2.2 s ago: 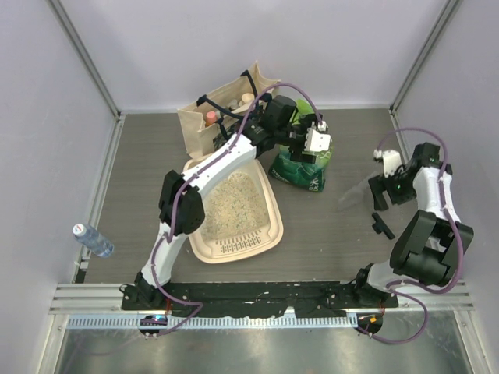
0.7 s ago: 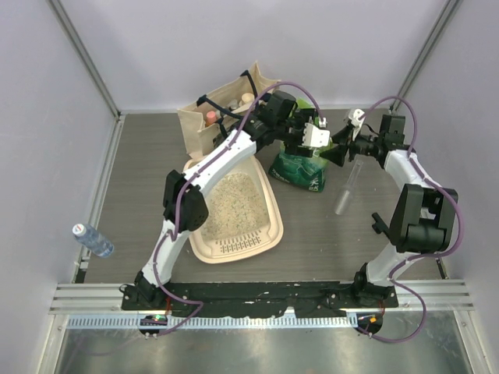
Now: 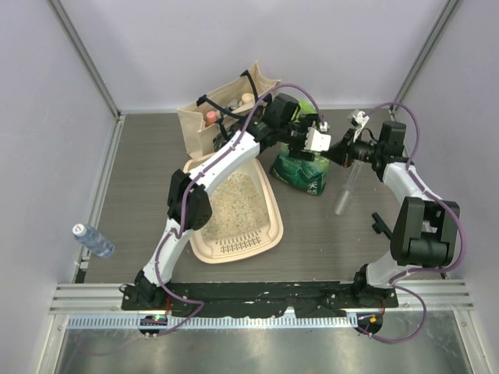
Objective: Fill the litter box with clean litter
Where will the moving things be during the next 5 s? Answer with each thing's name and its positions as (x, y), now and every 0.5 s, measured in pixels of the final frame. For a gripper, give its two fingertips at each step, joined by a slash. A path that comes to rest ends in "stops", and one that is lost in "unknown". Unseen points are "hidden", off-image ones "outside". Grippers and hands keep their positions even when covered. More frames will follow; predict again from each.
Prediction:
robot's left gripper: (319, 129)/(314, 154) (324, 141)/(316, 163) (320, 155)/(317, 162) (314, 160)/(313, 161) (309, 157)/(309, 159) (311, 153)/(311, 154) (310, 153)/(310, 154) (311, 147)/(312, 154) (318, 145)/(319, 149) (312, 143)/(312, 150) (314, 147)/(314, 147)
robot's right gripper: (322, 153)/(323, 152) (319, 152)/(320, 152) (320, 160)/(320, 159) (333, 173)/(338, 158) (321, 161)/(326, 146) (313, 159)/(317, 145) (312, 150)/(314, 140) (312, 148)/(312, 148) (314, 149)/(314, 149) (316, 149)/(316, 149) (326, 151)/(328, 140)

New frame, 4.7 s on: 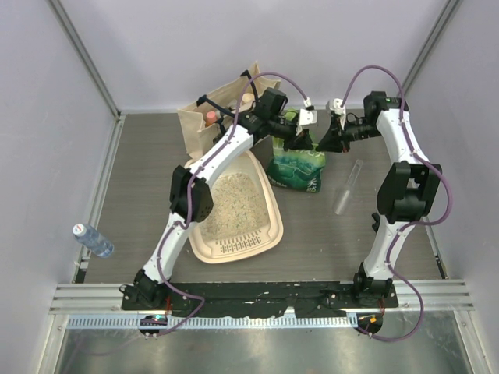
robot's right gripper: (317, 149)/(317, 148) (329, 149)/(331, 138) (313, 149)/(313, 147) (313, 150)/(313, 150) (316, 150)/(317, 144) (373, 181)/(387, 170) (384, 224)/(399, 215) (378, 237)/(391, 226) (377, 235)/(387, 227) (378, 230)/(383, 226) (386, 211)/(386, 211)

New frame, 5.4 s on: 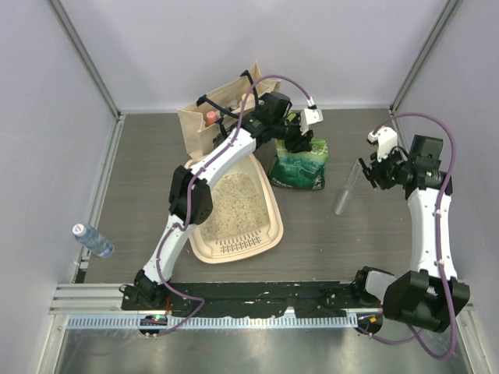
black bag clip: (367, 173) (354, 172) (341, 171) (330, 171) (330, 173) (330, 175) (326, 173) stops
robot's left gripper: (310, 142)/(312, 149) (315, 131)/(318, 146) (326, 141)/(323, 162) (329, 157)/(327, 173) (326, 165)/(325, 171) (325, 173)/(325, 174) (317, 170)/(317, 171) stops
robot's right gripper: (373, 175)/(373, 175) (351, 170)/(351, 170) (350, 166)/(350, 166) (338, 170)/(338, 170) (339, 171)/(339, 171) (339, 178)/(346, 162) (335, 191)/(341, 171) (327, 184)/(336, 165) (324, 180)/(331, 164) (325, 177)/(330, 165) (325, 175)/(329, 164)

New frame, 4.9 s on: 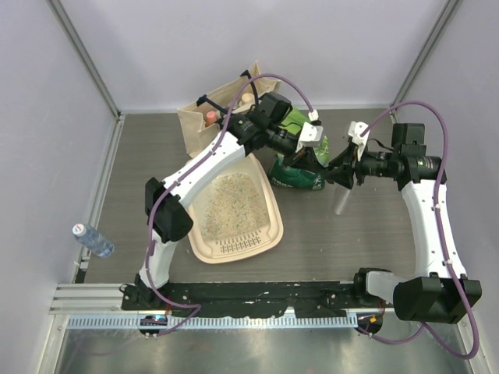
black bag clip: (325, 172) (324, 173) (322, 173) (326, 168) (327, 170) (327, 168) (327, 168) (327, 169) (327, 164) (328, 159) (329, 153)
robot's left gripper: (319, 170)/(319, 171) (319, 172)/(319, 173) (319, 170)/(318, 174) (319, 153)/(314, 177) (324, 157)/(323, 164) (324, 161)/(324, 162) (323, 161)/(323, 161) (323, 163)/(323, 163) (323, 165)/(323, 165) (324, 160)/(322, 167) (320, 123)/(318, 148)
robot's right gripper: (325, 176)/(329, 164) (326, 177)/(329, 167) (327, 176)/(329, 170) (330, 170)/(333, 164) (329, 172)/(332, 166) (328, 172)/(332, 162) (328, 173)/(332, 163) (327, 173)/(330, 164) (326, 175)/(330, 164) (327, 169)/(328, 168) (343, 160)/(345, 157)

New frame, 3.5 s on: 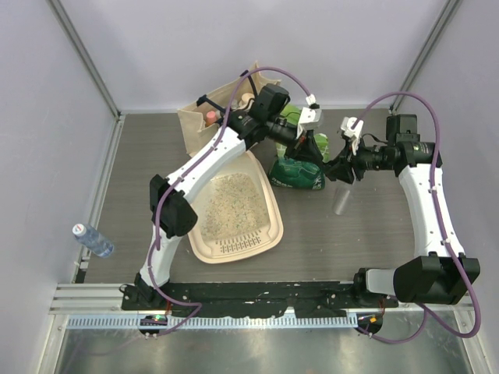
black bag clip: (327, 169) (327, 164) (328, 158) (329, 153) (329, 147) (330, 142) (331, 136) (328, 137) (326, 138) (324, 139) (322, 139)
robot's left gripper: (323, 163)/(323, 163) (323, 165)/(323, 165) (324, 156)/(321, 169) (320, 120)/(318, 144) (326, 135)/(323, 157) (317, 143)/(313, 162) (319, 132)/(316, 150) (318, 138)/(316, 149) (318, 143)/(316, 153) (317, 150)/(317, 150) (318, 149)/(318, 149)
robot's right gripper: (327, 173)/(330, 165) (326, 175)/(330, 164) (327, 169)/(328, 168) (346, 158)/(348, 156) (361, 146)/(364, 144) (342, 141)/(343, 138) (342, 141)/(343, 138) (343, 143)/(343, 140) (341, 146)/(341, 142) (347, 145)/(347, 141) (345, 147)/(345, 143)

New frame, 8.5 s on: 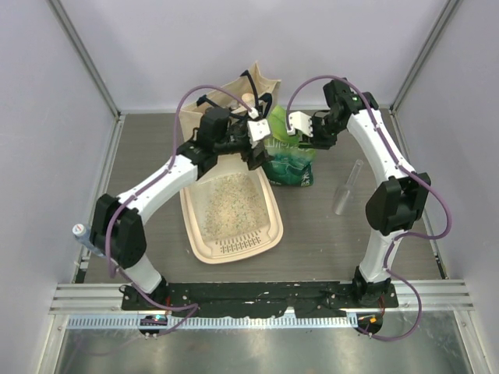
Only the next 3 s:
robot's left gripper: (269, 132)/(276, 158) (255, 135)/(266, 161) (253, 139)/(263, 165) (253, 141)/(263, 166) (253, 142)/(263, 167) (253, 144)/(263, 169) (264, 134)/(269, 161)
robot's right gripper: (314, 146)/(314, 142) (312, 145)/(311, 141) (306, 141)/(306, 138) (302, 144)/(301, 140) (299, 136)/(299, 132) (300, 148)/(299, 144) (310, 122)/(311, 118)

